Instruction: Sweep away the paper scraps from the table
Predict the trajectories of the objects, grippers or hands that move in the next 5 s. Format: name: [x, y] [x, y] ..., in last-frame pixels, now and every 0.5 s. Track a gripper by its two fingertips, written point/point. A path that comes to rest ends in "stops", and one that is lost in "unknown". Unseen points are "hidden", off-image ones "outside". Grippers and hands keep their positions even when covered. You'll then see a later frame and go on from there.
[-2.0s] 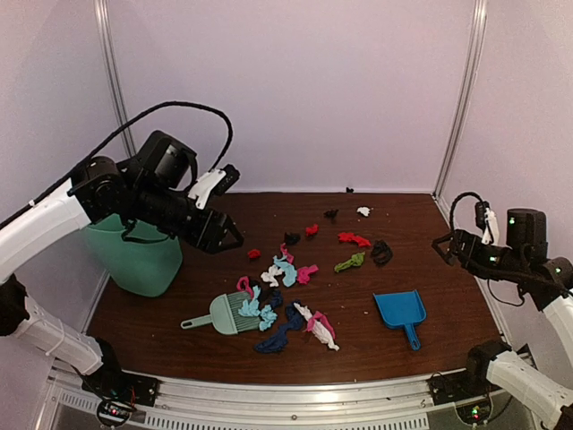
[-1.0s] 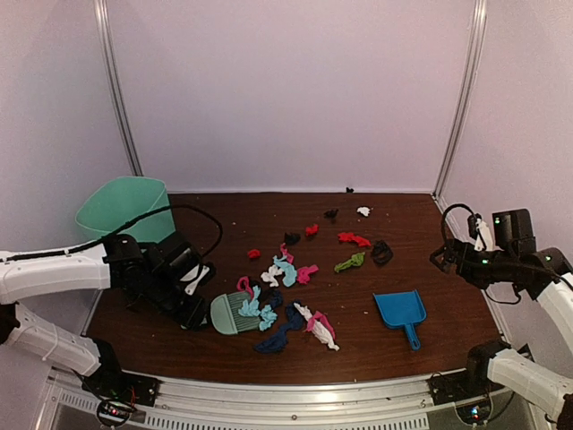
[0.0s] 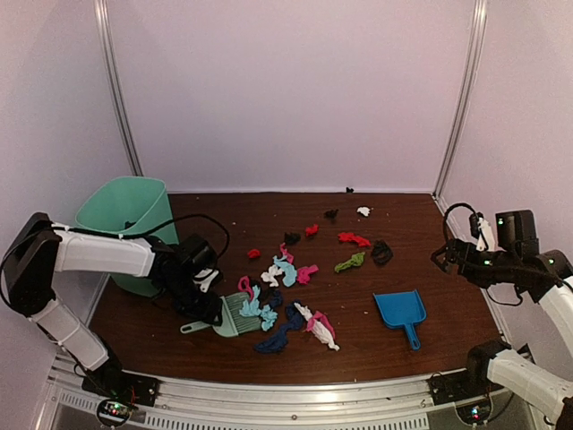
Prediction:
mint green hand brush: [230, 315] [234, 327] [240, 333] [239, 334] [237, 335] [237, 333] [288, 284] [320, 225] [325, 198] [326, 195] [328, 191]
pink curled paper scrap: [245, 286] [238, 290] hidden hidden hidden [240, 305] stops
larger light blue paper scrap: [252, 304] [250, 304] [249, 305] [249, 305] [248, 305] [254, 309] [266, 321] stops
robot's left gripper: [202, 319]/[222, 324] [210, 343]/[230, 347] [213, 344]/[230, 350] [220, 348]/[230, 352] [219, 348]/[224, 350] [215, 349]/[220, 351] [261, 313]/[267, 314] [308, 247]/[314, 245] [321, 219]/[326, 215] [327, 221]/[330, 216] [332, 210]/[335, 204]
robot's right gripper: [432, 257]/[459, 269] [431, 257]/[457, 269] [430, 258]/[456, 269] [430, 258]/[456, 270] [431, 260]/[457, 272] [427, 260]/[454, 274] [424, 254]/[449, 270] [415, 217]/[430, 241] [348, 206]/[371, 227] [331, 206]/[356, 220] [332, 213]/[353, 221]

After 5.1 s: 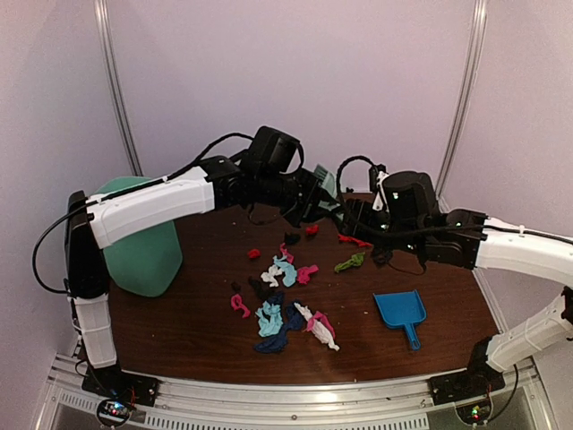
mint green hand brush: [329, 191] [329, 189] [338, 195] [375, 218] [432, 259] [435, 289] [396, 298] [387, 293] [407, 280] [413, 282] [413, 281]
blue dustpan: [402, 314] [402, 314] [402, 314] [402, 314] [402, 314] [395, 313] [355, 310] [329, 308] stops
long white paper scrap: [318, 327] [318, 327] [318, 327] [318, 327] [318, 327] [318, 327] [316, 328] [307, 331] stops
robot's left gripper: [332, 210]/[335, 204] [335, 209]/[337, 203] [335, 209]/[338, 203] [323, 236]/[336, 218] [343, 282]/[356, 276] [352, 299]/[365, 294] [338, 300]/[350, 298] [313, 304]/[326, 306] [316, 329]/[332, 333] [319, 336]/[334, 339] [323, 335]/[337, 339]
robot's right gripper: [333, 212]/[354, 219] [338, 209]/[354, 214] [340, 209]/[342, 210] [384, 227]/[386, 227] [443, 262]/[445, 263] [445, 293]/[447, 293] [400, 300]/[402, 301] [403, 291]/[404, 292] [419, 282]/[421, 283] [426, 284]/[427, 285] [426, 284]/[428, 285]

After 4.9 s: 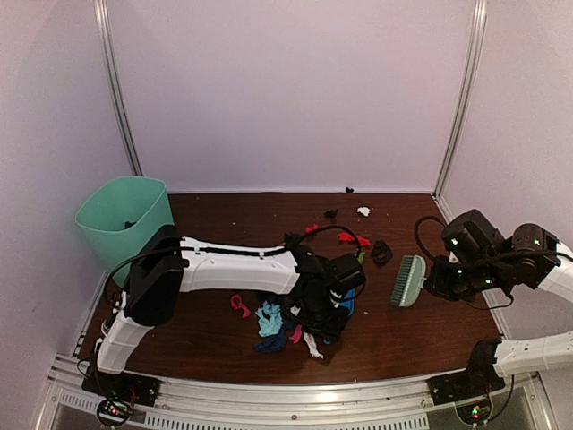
mint green hand brush: [414, 281] [412, 279] [417, 265] [409, 254] [385, 253] [388, 253] [389, 253] [381, 235] [362, 181] [352, 155] [334, 159]
blue dustpan: [329, 308] [339, 308] [330, 295] [244, 293] [201, 319] stops
robot's left gripper: [323, 336]/[338, 340] [328, 330]/[333, 332] [319, 316]/[324, 317] [220, 323]/[225, 324] [184, 349]/[188, 349] [190, 344]/[197, 345] [188, 340]/[211, 342] [210, 270]/[234, 271] [271, 235]/[289, 232] [311, 203]/[317, 194] [322, 186]/[322, 186]
robot's right gripper: [426, 284]/[428, 285] [424, 283]/[426, 284] [431, 269]/[433, 270] [423, 259]/[424, 260] [397, 257]/[399, 257] [402, 257]/[404, 258] [407, 261]/[409, 261] [397, 245]/[399, 245] [398, 201]/[398, 201] [393, 185]/[393, 185] [374, 188]/[374, 188]

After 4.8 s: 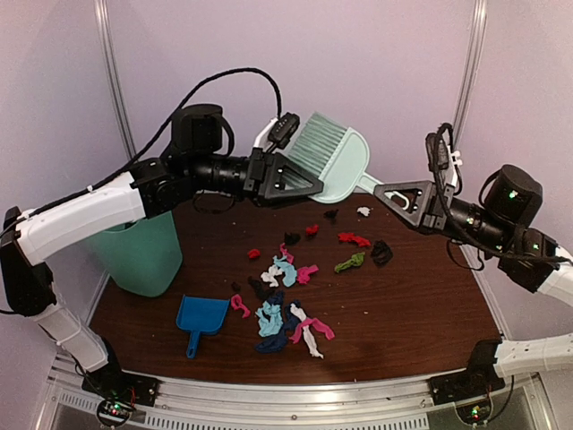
mint green hand brush: [335, 161] [333, 157] [332, 153] [332, 154] [332, 155] [334, 156] [337, 171] [347, 192] [355, 208] [358, 215] [360, 217]
robot's left gripper: [321, 193]/[322, 188] [323, 181]/[323, 181] [325, 176]/[325, 176] [325, 179]/[325, 179] [325, 179]/[325, 179] [326, 181]/[326, 181] [325, 198]/[325, 197] [261, 255]/[274, 253] [184, 317]/[206, 323] [176, 338]/[199, 344] [186, 347]/[204, 351]
robot's right gripper: [375, 190]/[375, 190] [377, 174]/[375, 186] [366, 164]/[366, 172] [367, 161]/[367, 166] [363, 163]/[362, 167] [362, 169]/[362, 171] [364, 181]/[364, 182] [376, 201]/[377, 202] [377, 212]/[378, 213] [379, 217]/[381, 218] [384, 221]/[385, 222]

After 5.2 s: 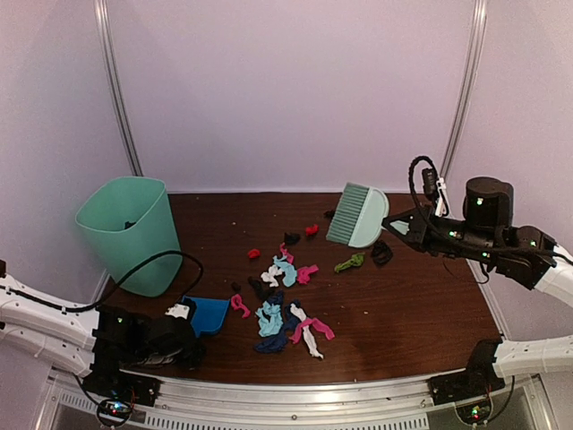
mint green hand brush: [362, 217] [363, 219] [368, 224] [371, 229] [371, 232] [368, 250] [364, 269] [350, 276] [329, 281] [311, 293] [306, 298]
blue dustpan: [201, 320] [201, 320] [199, 317] [208, 325] [220, 356] [228, 366] [235, 376] [242, 371] [250, 362] [264, 352] [281, 342]
long navy paper scrap: [279, 332] [279, 332] [279, 332] [279, 332] [279, 332] [279, 332] [279, 332] [279, 332] [282, 331] [289, 330] [293, 339]
long white paper scrap: [307, 331] [307, 331] [307, 331] [307, 331] [307, 331] [307, 331] [307, 331] [307, 331] [308, 332] [312, 333] [319, 337]
robot's left gripper: [189, 345]/[206, 349] [192, 342]/[203, 344] [190, 341]/[192, 341] [194, 349]/[196, 350] [195, 376]/[197, 377] [192, 384]/[194, 386] [202, 392]/[203, 394] [212, 384]/[214, 386] [224, 386]/[226, 388] [239, 371]/[241, 373] [255, 359]/[257, 361]
robot's right gripper: [385, 221]/[386, 222] [386, 223]/[387, 224] [390, 228]/[392, 229] [392, 233]/[393, 234] [392, 236]/[393, 236] [387, 245]/[389, 245] [377, 268]/[379, 268] [361, 275]/[363, 274] [338, 274]/[340, 274] [317, 291]/[319, 290] [315, 295]/[317, 294]

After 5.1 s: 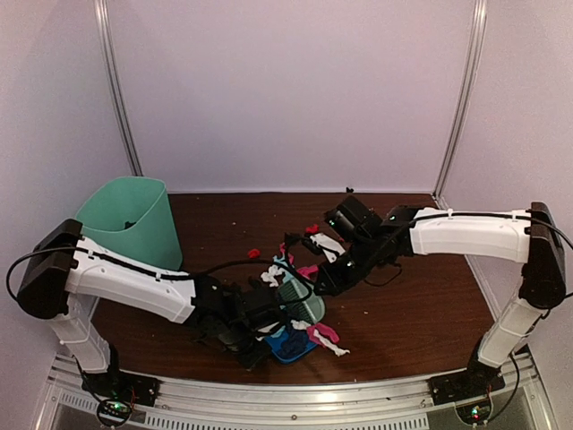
mint green hand brush: [304, 299] [343, 299] [382, 298] [387, 310] [371, 309] [370, 303] [385, 284] [399, 267] [409, 257] [402, 257] [393, 257]
blue dustpan: [286, 340] [298, 342] [310, 344] [324, 340] [334, 338] [338, 338] [336, 338] [335, 327] [336, 307] [292, 262] [246, 215]
larger light blue paper scrap: [274, 330] [288, 331] [302, 331] [313, 329] [318, 327] [321, 327] [320, 328] [319, 318] [317, 300] [273, 257] [226, 213]
long navy paper scrap: [294, 341] [306, 342] [319, 343] [330, 340] [336, 340] [339, 341] [339, 342] [338, 331] [338, 311] [297, 264] [252, 216]
long white paper scrap: [321, 338] [331, 340] [342, 343] [352, 340] [354, 338] [356, 338] [355, 339] [355, 326] [355, 303] [309, 254] [261, 203]
long pink paper scrap: [322, 333] [334, 335] [345, 338] [351, 334] [349, 330] [350, 330] [351, 331] [351, 319] [350, 297] [304, 249] [256, 200]
robot's left gripper: [258, 358]/[260, 359] [263, 359]/[265, 361] [279, 357]/[280, 359] [303, 350]/[305, 352] [306, 348]/[307, 350] [306, 349]/[308, 351] [308, 351]/[309, 353] [310, 345]/[311, 347] [307, 326]/[309, 328] [275, 275]/[277, 276] [228, 241]/[231, 242]
robot's right gripper: [316, 293]/[318, 292] [336, 277]/[338, 276] [389, 292]/[391, 292] [394, 313]/[396, 313] [379, 309]/[381, 309] [381, 295]/[384, 295] [392, 278]/[394, 278] [414, 258]/[416, 258] [419, 253]/[421, 253] [412, 251]/[414, 251] [403, 252]/[405, 252]

